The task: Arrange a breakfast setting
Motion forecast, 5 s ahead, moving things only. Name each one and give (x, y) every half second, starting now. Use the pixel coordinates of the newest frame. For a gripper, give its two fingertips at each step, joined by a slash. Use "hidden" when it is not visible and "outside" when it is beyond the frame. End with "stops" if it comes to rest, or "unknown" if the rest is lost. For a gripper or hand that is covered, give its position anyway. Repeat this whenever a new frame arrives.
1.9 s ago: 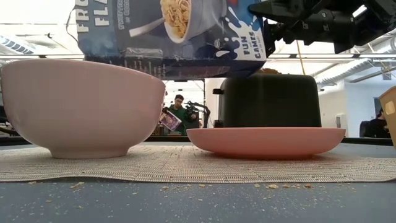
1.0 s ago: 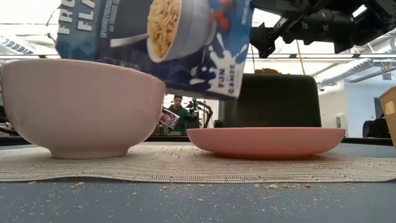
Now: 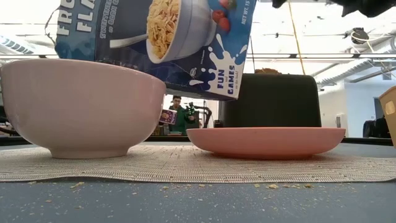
blue Frosted Flakes cereal box: (158, 25) (158, 26) (158, 26) (158, 26) (158, 27) (158, 27) (158, 27) (158, 28) (158, 28) (161, 26) (166, 16)
robot's right gripper: outside outside outside outside outside outside outside/(207, 2) outside/(210, 15) outside/(210, 10) outside/(211, 8) outside

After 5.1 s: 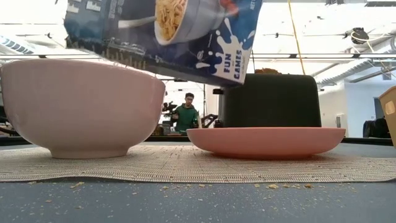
blue Frosted Flakes cereal box: (168, 10) (195, 5) (209, 4) (224, 3) (238, 2) (245, 25) (249, 38) (249, 38) (249, 37) (237, 37) (196, 53)
pink plate: (266, 142) (266, 142) (266, 142) (266, 142) (266, 142) (266, 142) (266, 142) (266, 142) (266, 142) (266, 142) (254, 133)
robot's left gripper: outside outside outside outside outside (157, 19)/(158, 13) (159, 22)/(158, 14) (175, 18)/(175, 9) (187, 6)/(187, 4) outside outside

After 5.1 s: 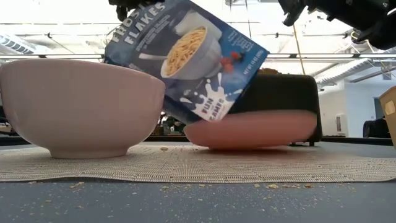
blue Frosted Flakes cereal box: (184, 58) (163, 39) (134, 55) (111, 70) (115, 88) (120, 93) (125, 94) (131, 96) stops
pink plate: (251, 131) (248, 141) stops
robot's left gripper: outside outside (129, 4)/(129, 4) (126, 23)/(126, 23) (138, 53)/(138, 53) (146, 56)/(146, 56) (146, 55)/(148, 55) (147, 54)/(151, 53) (157, 40)/(162, 39) (156, 9)/(160, 4) outside

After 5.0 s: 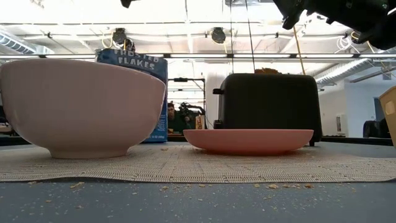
small piece of toast: (267, 72) (267, 72) (267, 72) (267, 72) (267, 72) (267, 72) (267, 72) (267, 73) (267, 71) (267, 62) (267, 53)
robot's left gripper: outside (165, 19)/(164, 5) (161, 22)/(159, 7) stops
robot's right gripper: outside outside (243, 9)/(242, 19) (259, 54)/(261, 55) (268, 65)/(269, 65) (270, 67)/(271, 67) (271, 73)/(272, 72) (269, 71)/(270, 71) (269, 71)/(269, 71) (265, 66)/(265, 66) (269, 51)/(269, 51)

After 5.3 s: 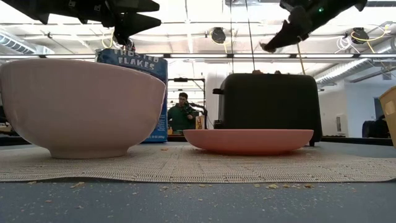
small piece of toast: (267, 47) (260, 44) (254, 42) (255, 76) hidden hidden hidden hidden hidden hidden hidden
robot's right gripper: (268, 45)/(268, 45) (265, 33)/(265, 33) (253, 41)/(253, 41) (255, 70)/(255, 70) (258, 69)/(251, 75) (244, 43)/(236, 52) (245, 19)/(244, 25) (245, 42)/(246, 46) (253, 62)/(254, 64) (258, 68)/(258, 69) (260, 70)/(260, 71)

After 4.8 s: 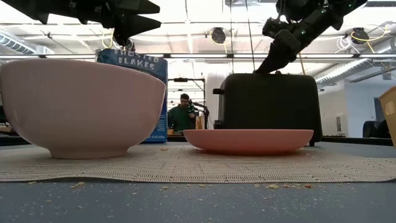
slice of toast: (267, 88) (267, 88) (266, 87) (265, 83) (267, 68) (265, 43) (260, 17) (251, 34) (241, 50) (231, 67) (237, 93)
robot's right gripper: (260, 70)/(260, 71) (260, 70)/(260, 70) (259, 69)/(259, 69) (257, 67)/(257, 67) (261, 48)/(261, 49) (264, 18)/(264, 18) outside outside outside (231, 41)/(231, 41) (231, 69)/(230, 69)

